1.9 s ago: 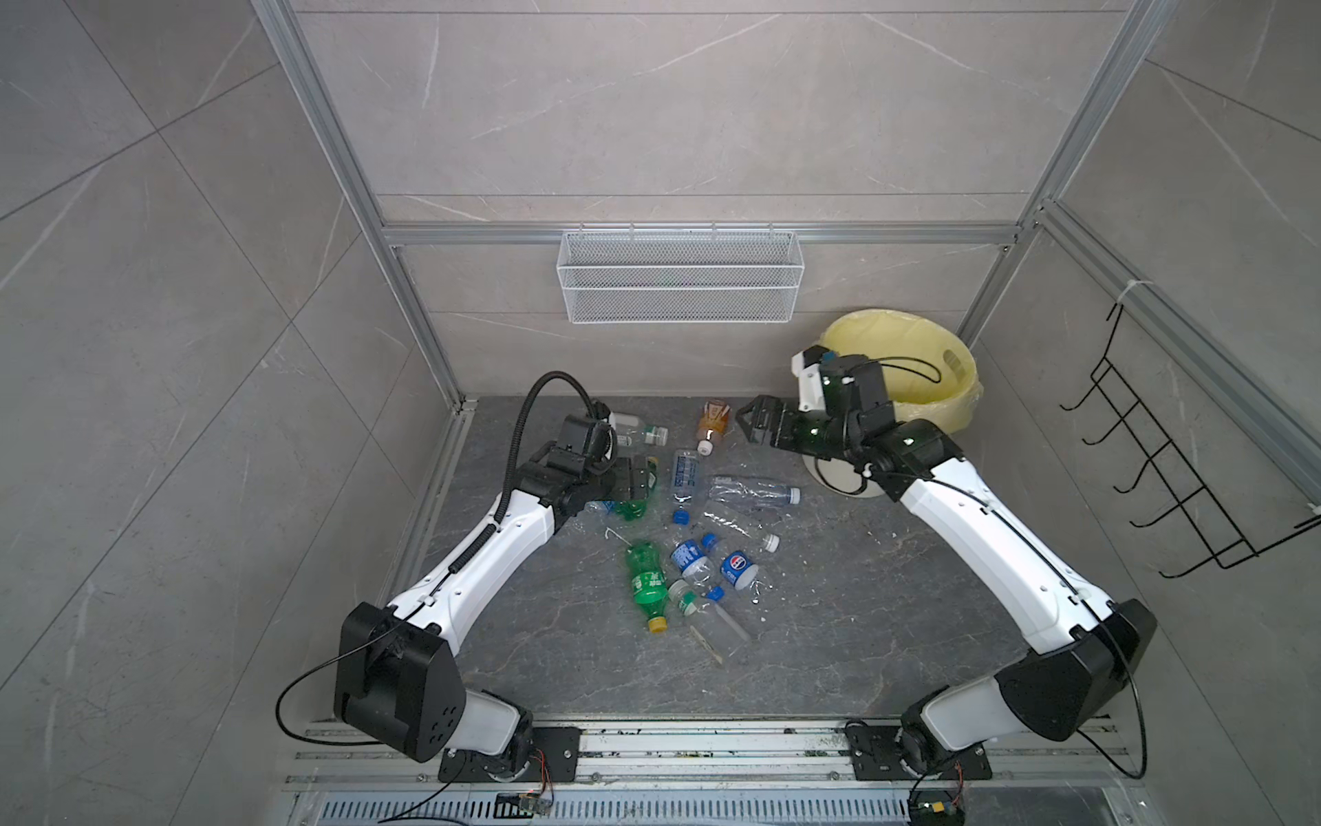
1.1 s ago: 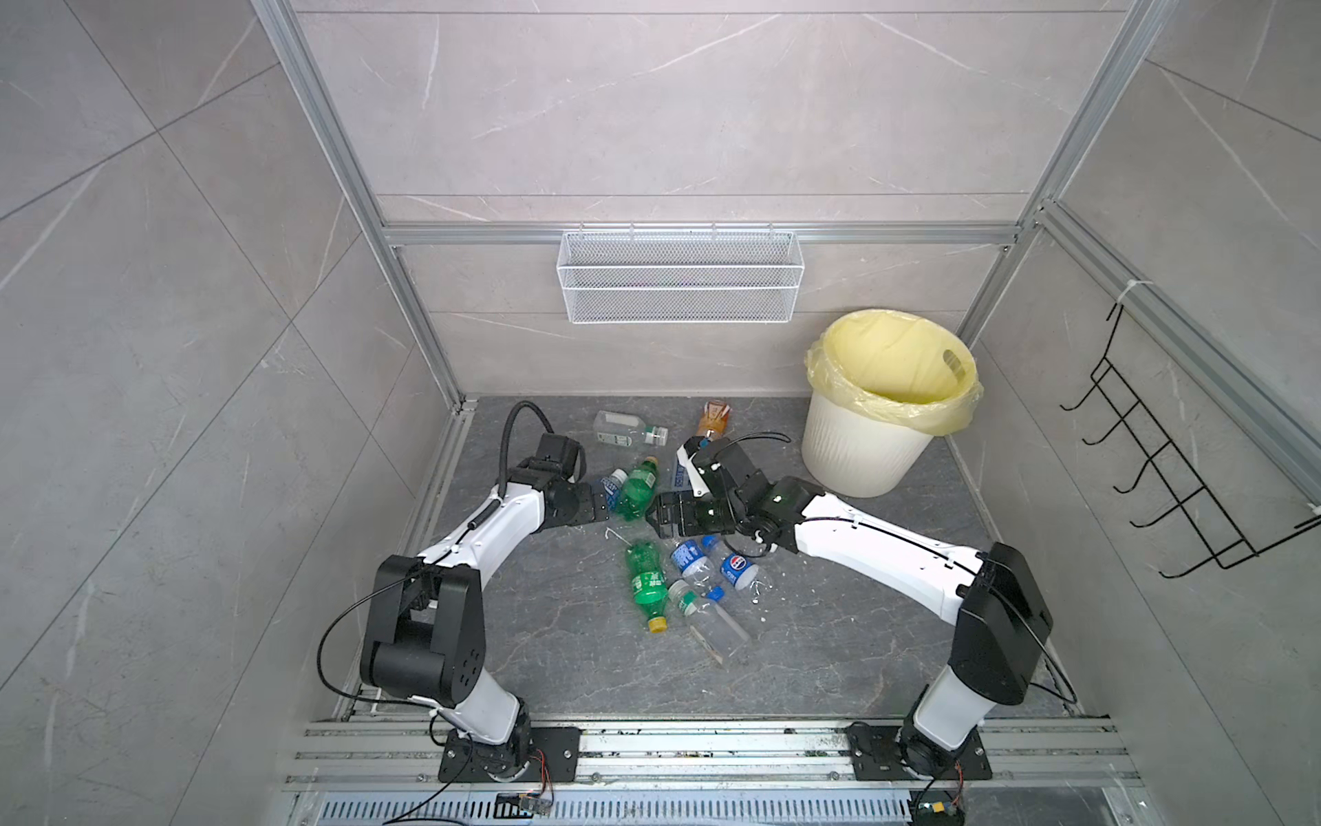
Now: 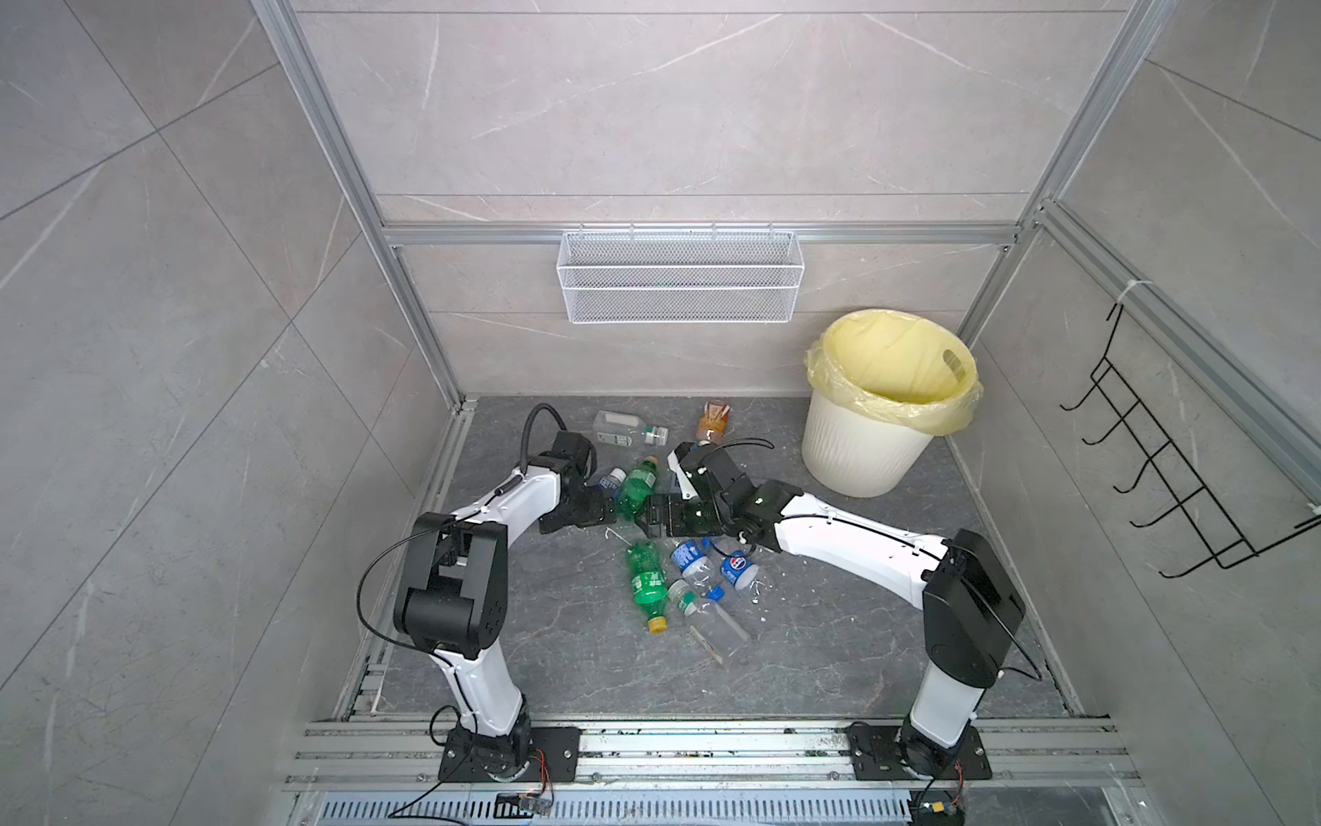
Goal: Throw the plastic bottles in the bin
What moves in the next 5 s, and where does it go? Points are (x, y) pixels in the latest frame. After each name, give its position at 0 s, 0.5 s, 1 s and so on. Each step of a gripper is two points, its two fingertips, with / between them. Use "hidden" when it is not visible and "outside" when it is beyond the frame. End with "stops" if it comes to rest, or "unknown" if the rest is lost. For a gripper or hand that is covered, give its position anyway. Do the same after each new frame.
clear bottle with blue label and white cap: (603, 496) (601, 494) (601, 491) (603, 487) (605, 463) (648, 460) (669, 465) (673, 469) (683, 464) (710, 451) (793, 415)
robot's left gripper: (563, 525)/(609, 518) (569, 532)/(609, 526) (581, 531)/(610, 527) (587, 529)/(614, 525) (589, 506)/(617, 501) (635, 500)/(659, 499) (656, 503)/(679, 504) (661, 507)/(683, 508) (661, 506)/(685, 508) (660, 502)/(699, 509) (721, 468)/(765, 495)
robot's right gripper: (636, 519)/(681, 518) (638, 523)/(683, 522) (638, 524)/(683, 522) (640, 522)/(686, 522) (654, 495)/(697, 502) (667, 462)/(707, 475) (664, 456)/(699, 471) (664, 459)/(687, 471) (666, 459)/(689, 470) (698, 444)/(722, 454) (776, 405)/(802, 415)

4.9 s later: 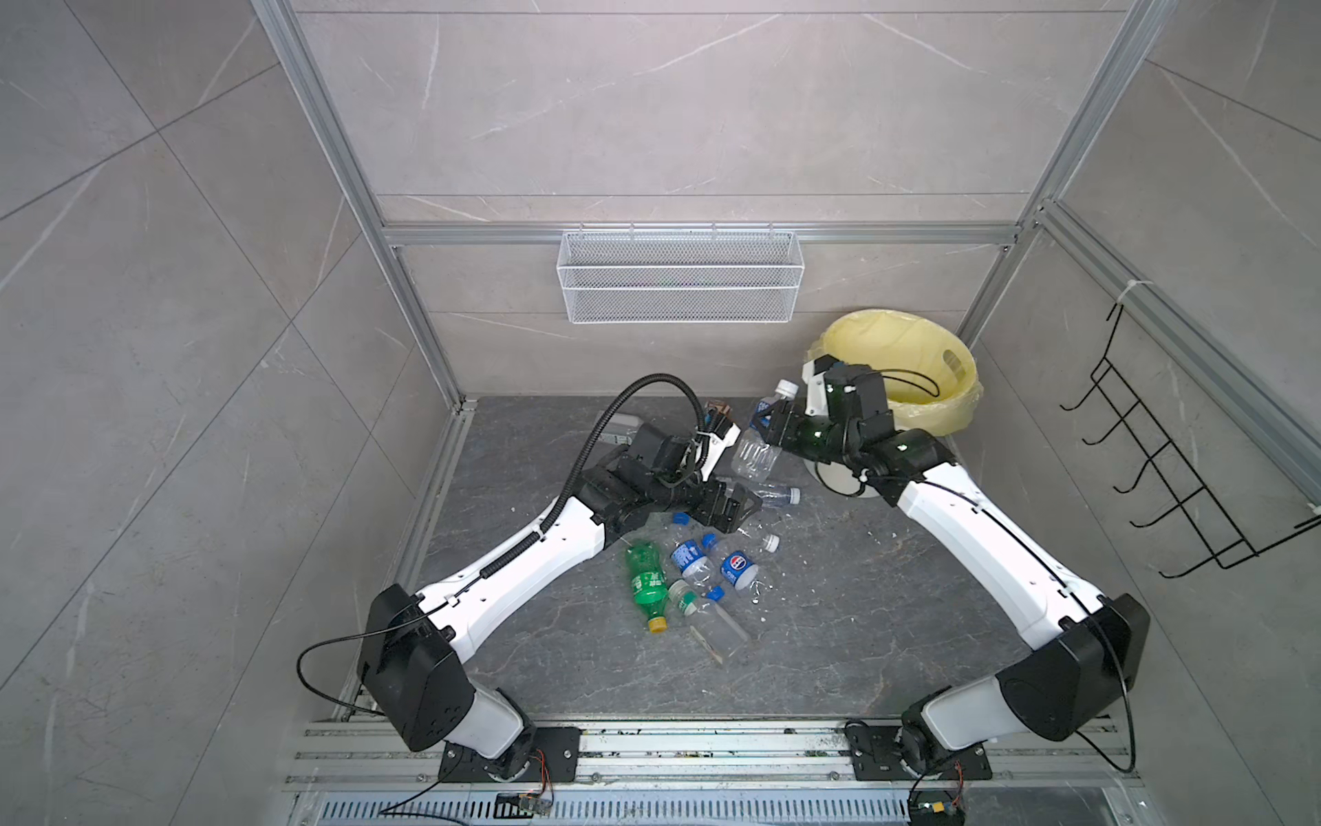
clear bottle with blue label and white cap: (764, 432) (912, 349) (985, 306) hidden hidden hidden hidden hidden hidden hidden hidden
robot's left gripper: (714, 478)/(757, 502) (752, 421)/(800, 457) (775, 391)/(822, 435) (758, 421)/(800, 466) (742, 428)/(788, 467) (639, 445)/(695, 451) (575, 466)/(617, 439) (595, 456)/(626, 423) (598, 448)/(624, 414) stops
robot's right gripper: (754, 419)/(780, 429) (892, 336)/(926, 348) (965, 291)/(1005, 307) (893, 335)/(947, 360) (876, 345)/(927, 372) (778, 426)/(831, 433) (701, 484)/(753, 472) (667, 494)/(715, 480) (657, 485)/(703, 471) stops

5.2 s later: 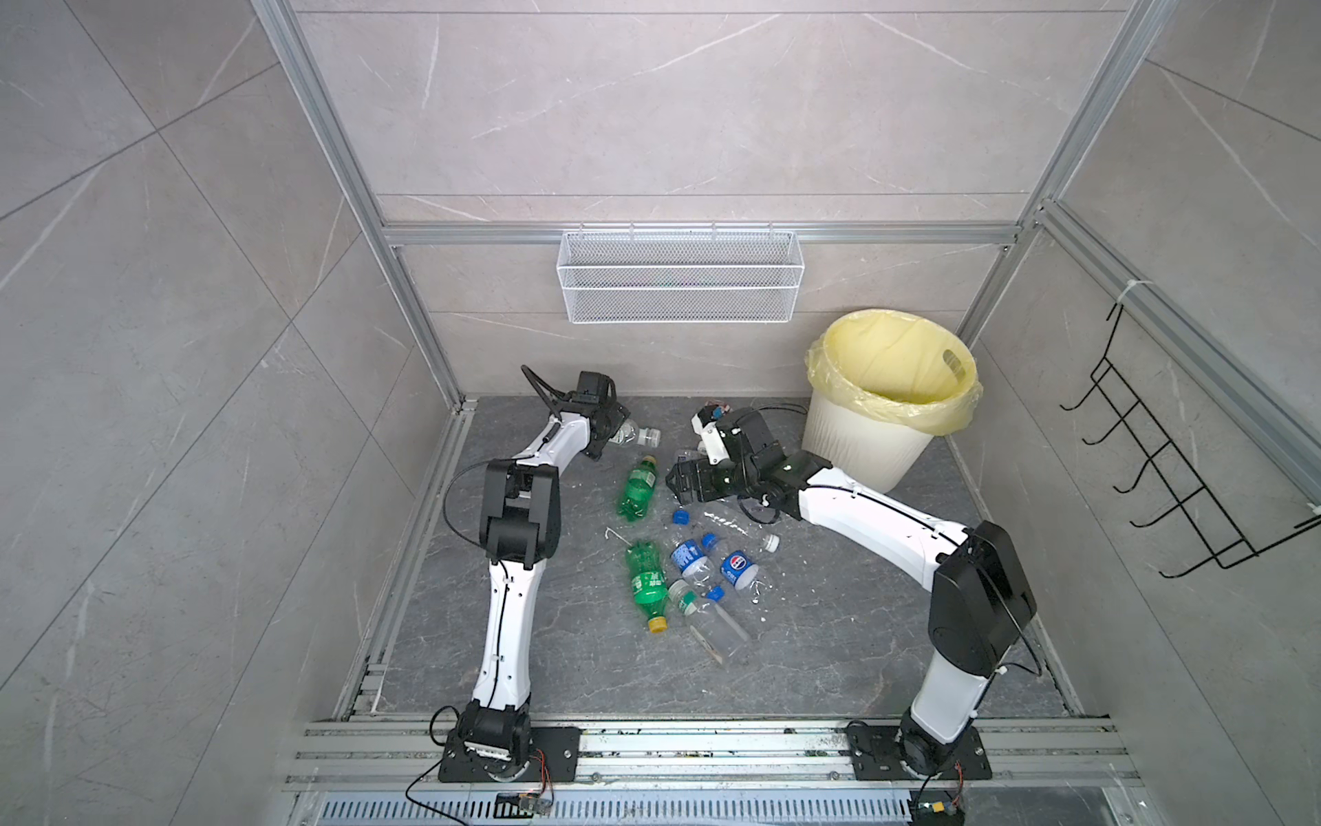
clear square bottle: (623, 432) (615, 454) (608, 462) (611, 460) (620, 463) (627, 464) (630, 463) (633, 463) (647, 462) (693, 439) (812, 368)
green bottle with yellow cap: (638, 489) (630, 514) stops
robot's left gripper: (598, 445)/(619, 415) (597, 455)/(613, 433) (587, 467)/(602, 448) (592, 440)/(609, 422) (617, 475)/(632, 457) (628, 470)/(642, 451) (634, 471)/(648, 451) (632, 473)/(650, 449) (628, 465)/(655, 432) (635, 437)/(662, 408) (723, 411)/(766, 409)
robot's right gripper: (667, 481)/(711, 471) (668, 481)/(711, 473) (672, 488)/(715, 484) (674, 489)/(717, 487) (646, 481)/(688, 484) (627, 490)/(664, 496) (631, 488)/(654, 493) (633, 488)/(651, 492) (644, 492)/(663, 495) (687, 472)/(708, 474) (787, 419)/(810, 424)

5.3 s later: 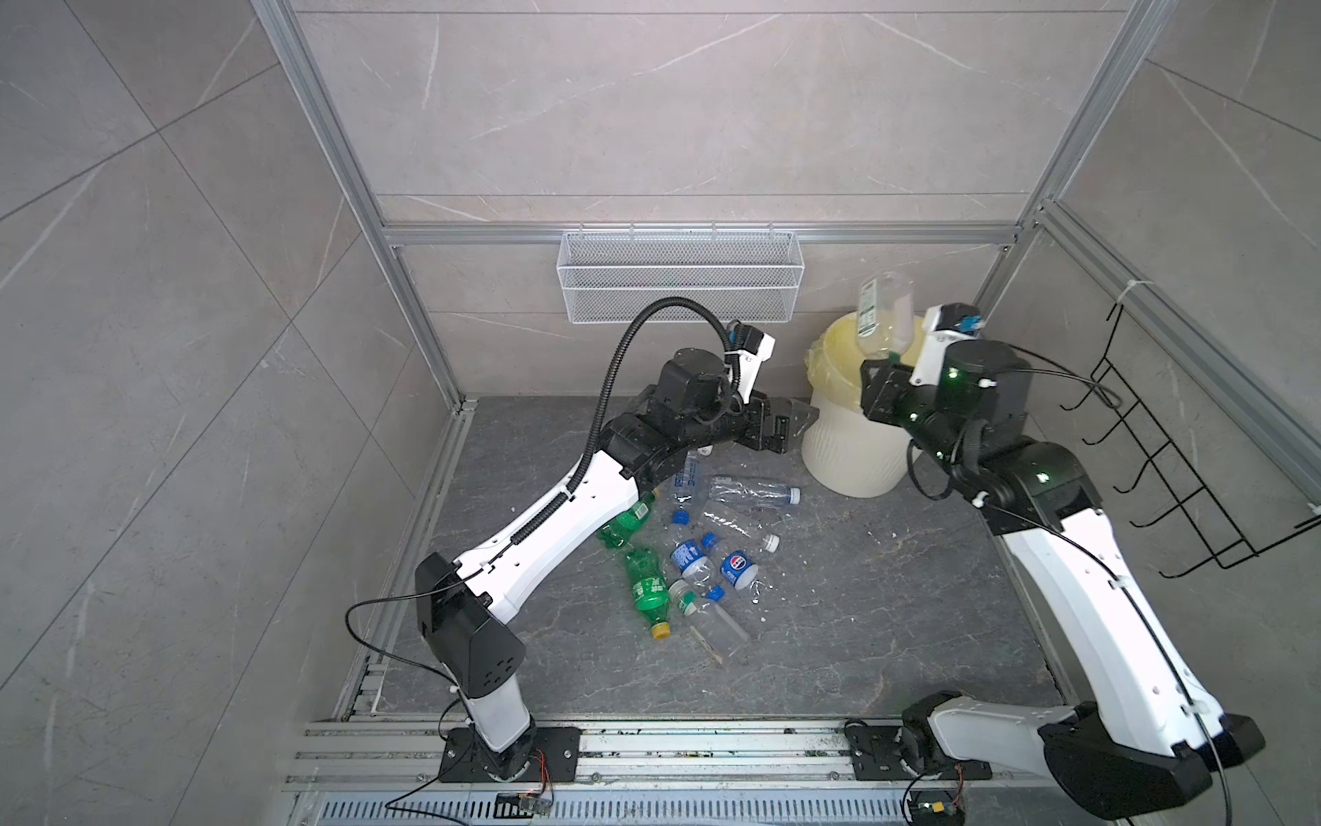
green bottle with yellow cap: (625, 518) (625, 518) (625, 518) (625, 518) (625, 518) (626, 518) (627, 518) (627, 518) (627, 517) (627, 517) (634, 493)
robot's left gripper: (769, 400)/(818, 415) (787, 404)/(838, 433) (777, 419)/(826, 448) (730, 435)/(780, 455) (622, 465)/(671, 458) (601, 511)/(651, 507) (600, 523)/(648, 524) (603, 528)/(646, 530) (606, 533)/(644, 535) (610, 534)/(639, 535) (612, 521)/(640, 521)
robot's right gripper: (863, 366)/(890, 372) (890, 338)/(933, 356) (884, 342)/(941, 366) (852, 372)/(905, 392) (742, 456)/(794, 453) (689, 508)/(737, 498) (685, 513)/(733, 504) stops

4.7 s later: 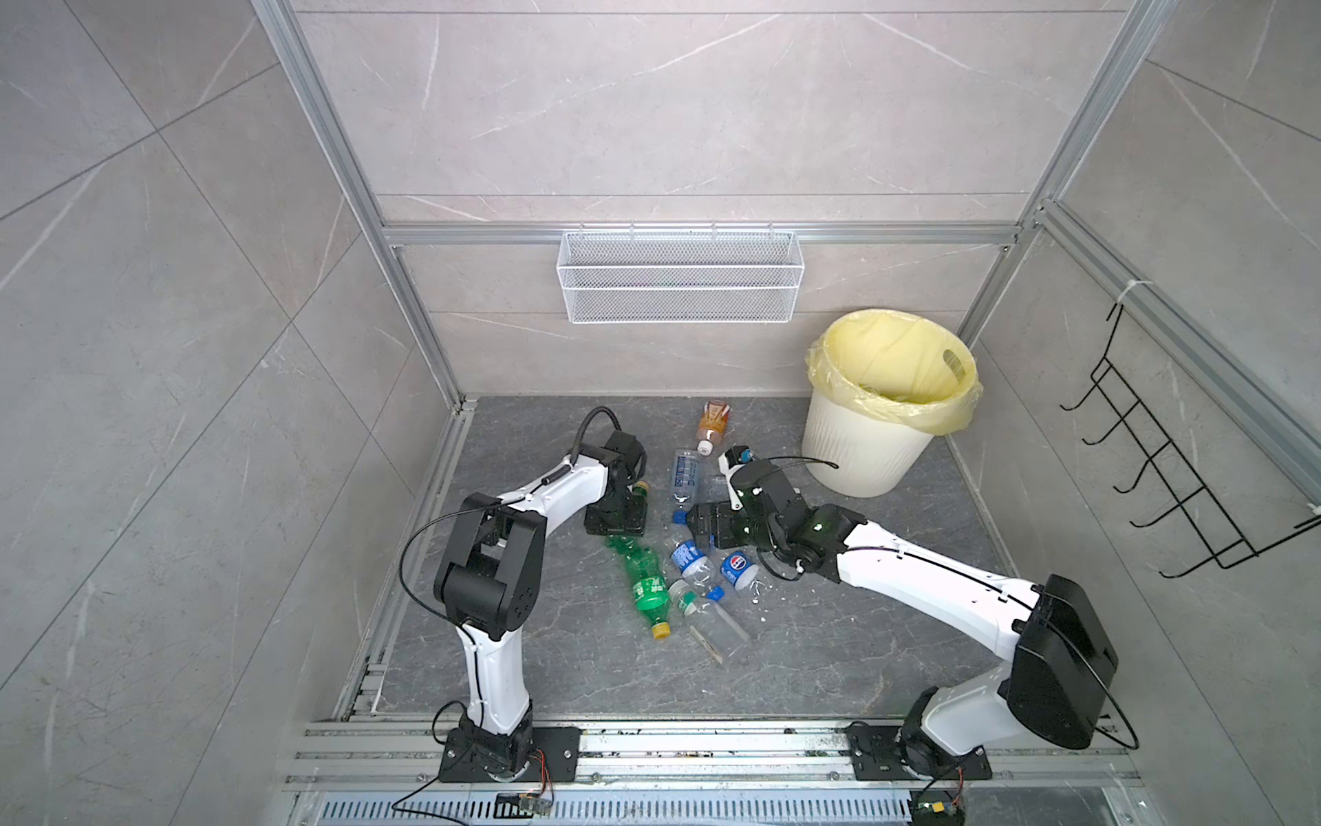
green bottle with yellow cap: (627, 516) (638, 477) (654, 457) (669, 450) (672, 453) (674, 454) (684, 453) (727, 440) (794, 416) (911, 350) (944, 347)
robot's left gripper: (610, 534)/(639, 535) (618, 497)/(646, 497) (637, 490)/(663, 491) (653, 477)/(677, 477) (657, 479)/(680, 478) (661, 480)/(684, 480) (661, 481)/(687, 481) (676, 487)/(717, 495) (720, 439)/(768, 462) (767, 421)/(817, 453) (764, 432)/(812, 464)
robot's right gripper: (687, 519)/(735, 512) (686, 512)/(734, 508) (703, 451)/(746, 461) (682, 438)/(716, 455) (673, 419)/(696, 435) (673, 417)/(687, 427) (677, 419)/(690, 427) (710, 406)/(725, 412) (802, 369)/(821, 374) (978, 299)/(1005, 309) (929, 304)/(974, 329)

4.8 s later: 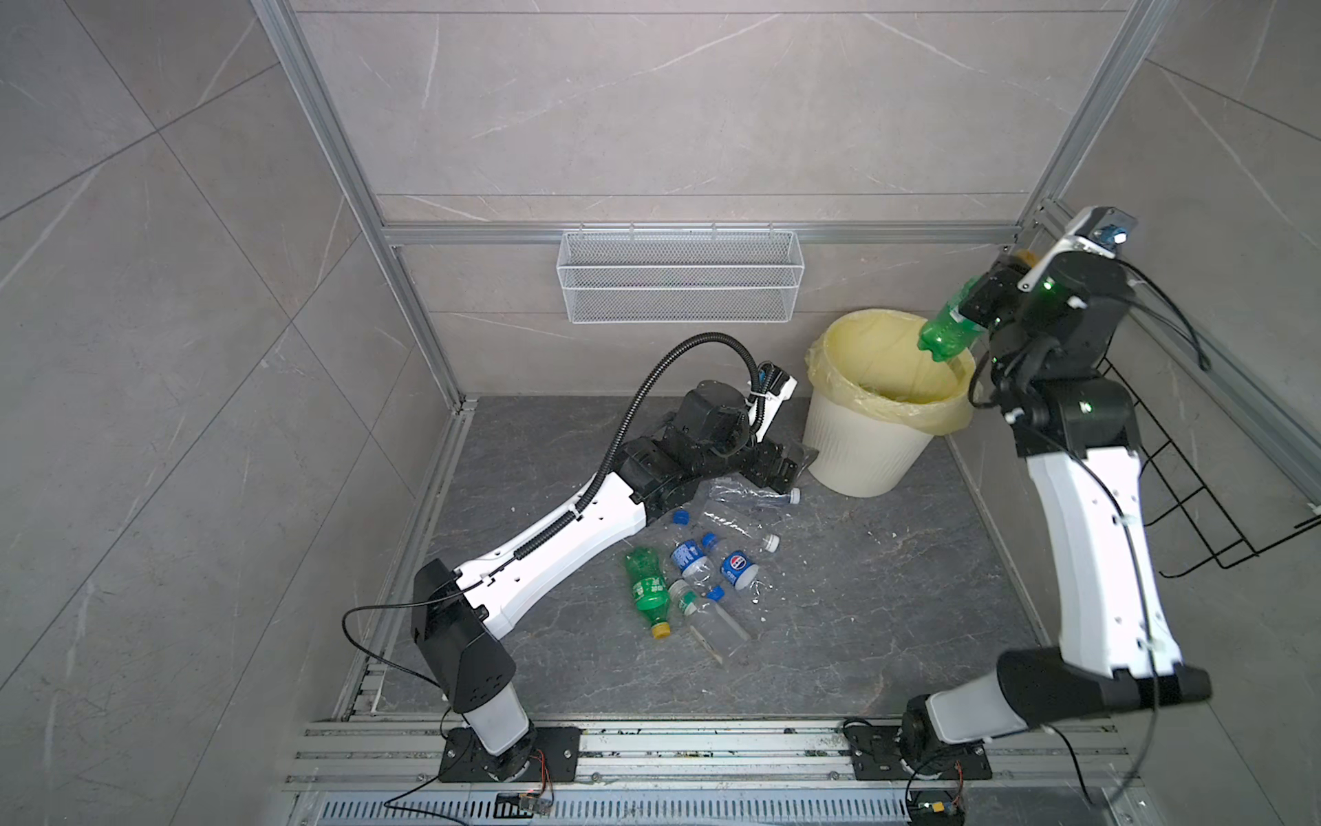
green bottle with yellow cap: (968, 314) (908, 396) (892, 396) stops
green bottle with yellow cap: (648, 591) (648, 591) (648, 591) (648, 591) (648, 591) (647, 591) (647, 591) (640, 586) (636, 560) (646, 536) (657, 519)
robot's left gripper: (767, 423)/(816, 455) (758, 442)/(806, 472) (741, 454)/(790, 482) (679, 484)/(733, 498) (625, 558)/(677, 552) (611, 584)/(654, 570) (625, 584)/(662, 571) (624, 574)/(649, 562) (619, 547)/(643, 534) (632, 514)/(654, 500) (641, 500)/(661, 485)
robot's right gripper: (998, 260)/(1025, 274) (920, 308)/(973, 339) (896, 324)/(945, 355) (805, 387)/(857, 402) (734, 491)/(788, 483) (703, 527)/(756, 510) (705, 532)/(758, 516) (704, 531)/(757, 517) (691, 535)/(741, 524) (675, 540)/(717, 531) (666, 549)/(698, 543)

